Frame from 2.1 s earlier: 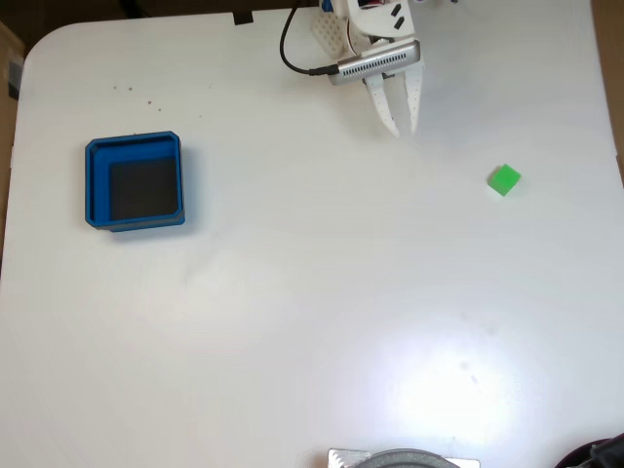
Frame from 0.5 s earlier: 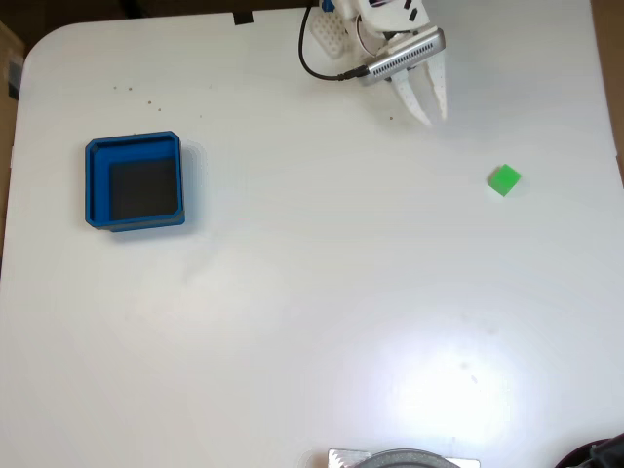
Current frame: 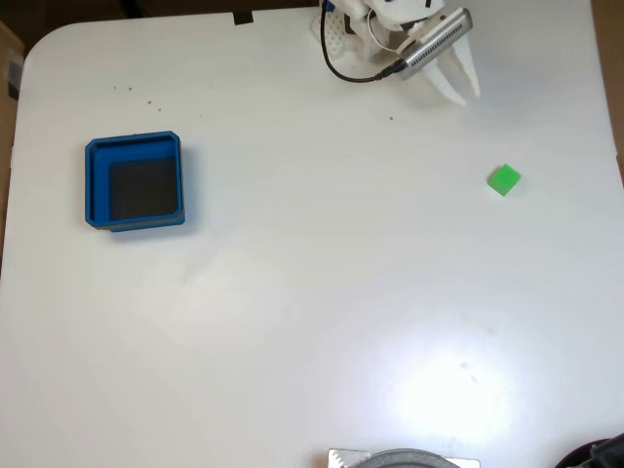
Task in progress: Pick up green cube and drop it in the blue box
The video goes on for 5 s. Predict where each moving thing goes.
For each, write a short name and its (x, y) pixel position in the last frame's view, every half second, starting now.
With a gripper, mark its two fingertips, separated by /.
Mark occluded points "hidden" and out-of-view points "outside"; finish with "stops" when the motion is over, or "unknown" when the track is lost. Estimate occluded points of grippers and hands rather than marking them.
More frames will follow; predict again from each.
gripper: (478, 96)/(476, 98) (476, 100)/(474, 103) (492, 95)/(489, 97) (511, 94)/(501, 105) (532, 99)/(516, 118) (533, 100)/(512, 125) (549, 113)/(529, 139) (555, 144)/(535, 169) (531, 156)/(515, 181) (525, 170)/(510, 196) (518, 175)/(502, 200)

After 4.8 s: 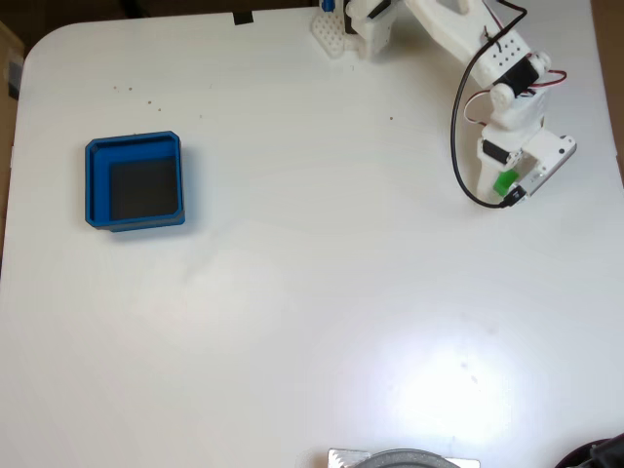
green cube: (504, 180) (504, 180) (504, 180) (504, 180) (504, 180) (504, 180) (506, 181) (513, 172) (494, 171) (409, 179) (310, 188)
gripper: (518, 175)/(502, 200) (516, 176)/(500, 201) (519, 179)/(503, 204) (519, 179)/(503, 204) (519, 179)/(503, 204) (519, 179)/(503, 204) (519, 179)/(514, 186) (522, 174)/(518, 181) (520, 160)/(514, 167) (399, 208)/(389, 211) (315, 208)/(304, 208)

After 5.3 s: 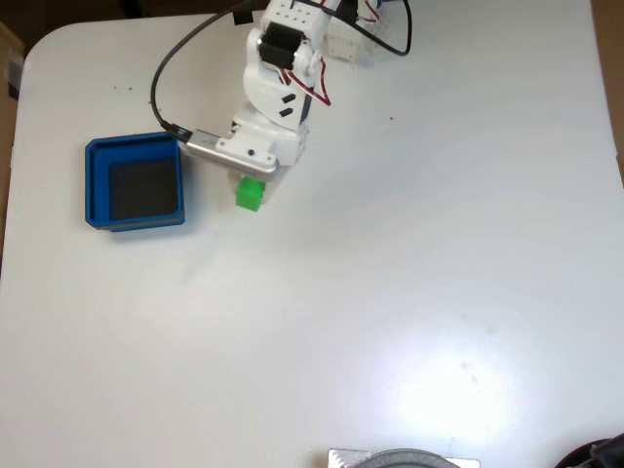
green cube: (251, 193) (165, 161) (147, 164) (126, 161) (134, 172) (142, 188) stops
gripper: (254, 207)/(243, 204) (169, 175)/(159, 169) (154, 180)/(145, 174) (127, 175)/(119, 169) (127, 175)/(119, 169) (127, 176)/(113, 164) (120, 169)/(106, 156) (132, 124)/(118, 110) (201, 104)/(186, 91) (237, 103)/(223, 91) (240, 102)/(225, 90)

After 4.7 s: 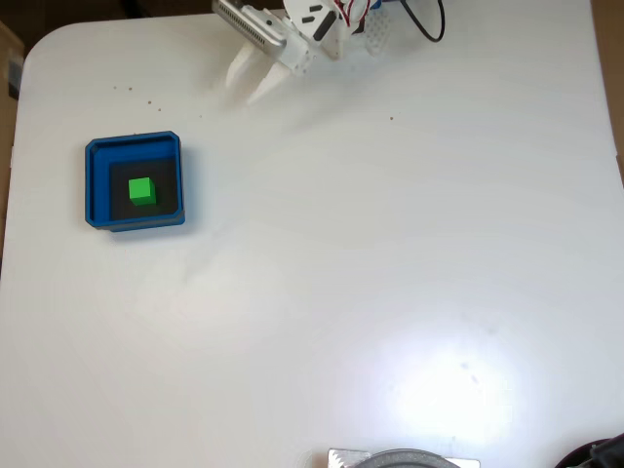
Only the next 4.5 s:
gripper: (239, 102)/(225, 91) (241, 103)/(227, 91) (275, 124)/(258, 116) (311, 136)/(299, 133) (341, 140)/(335, 139) (364, 140)/(358, 140) (387, 138)/(382, 138) stops

